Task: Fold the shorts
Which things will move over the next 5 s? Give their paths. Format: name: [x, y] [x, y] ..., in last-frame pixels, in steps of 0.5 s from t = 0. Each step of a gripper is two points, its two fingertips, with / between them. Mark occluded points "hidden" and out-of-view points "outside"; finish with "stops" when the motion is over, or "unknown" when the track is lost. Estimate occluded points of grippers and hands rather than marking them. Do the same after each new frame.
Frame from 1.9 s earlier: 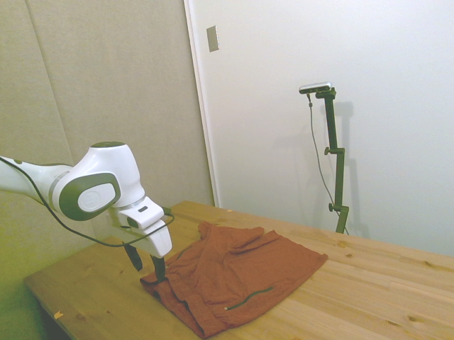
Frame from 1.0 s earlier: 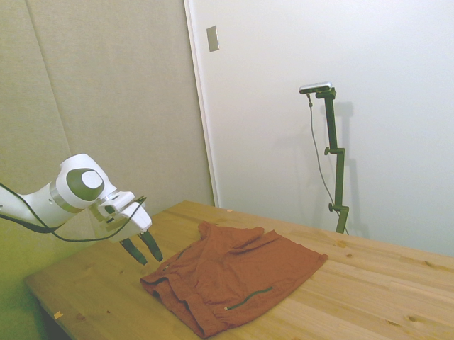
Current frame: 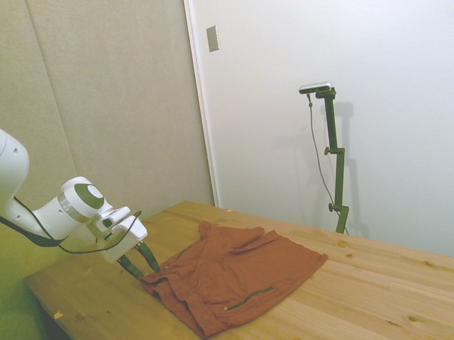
rust orange shorts: [233, 273] [233, 273] [233, 273] [233, 274] [224, 278] [220, 277] [221, 277] [226, 279] [231, 282] stops
gripper: [157, 269]/[143, 278] [157, 272]/[145, 280] [154, 278]/[148, 283] [149, 284]/[147, 285] [132, 294]/[132, 294] [133, 278]/[133, 278] [138, 260]/[138, 260] [158, 272]/[158, 272] [174, 299]/[174, 299] [195, 317]/[195, 317] [212, 319]/[205, 308]

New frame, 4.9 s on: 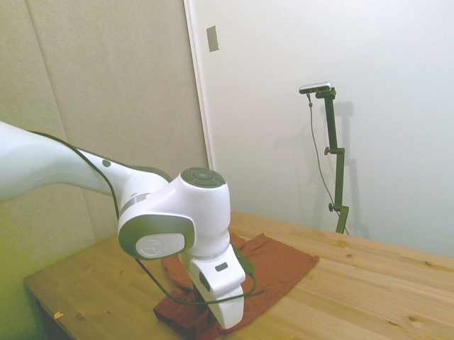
gripper: [209, 323]/[204, 314] [187, 276]/[172, 271] [169, 251]/[156, 260] [163, 257]/[150, 267] [177, 256]/[163, 266] [185, 254]/[172, 264] [194, 250]/[181, 260] [197, 246]/[183, 255] [194, 244]/[180, 253] [194, 250]/[184, 257] [188, 254]/[185, 257]

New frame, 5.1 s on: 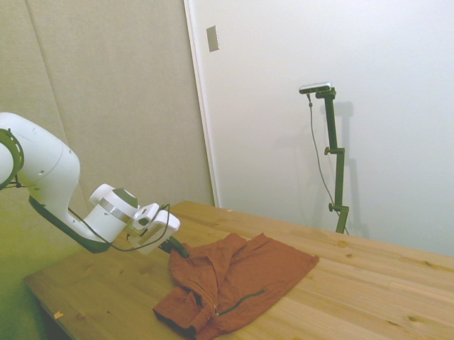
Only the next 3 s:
rust orange shorts: [233, 280] [234, 280] [236, 279] [240, 282] [244, 285] stops
gripper: [187, 255]/[184, 257] [189, 247]/[189, 247] [217, 223]/[217, 223] [260, 214]/[260, 214] [294, 217]/[294, 217] [314, 232]/[311, 232] [276, 236]/[267, 232]

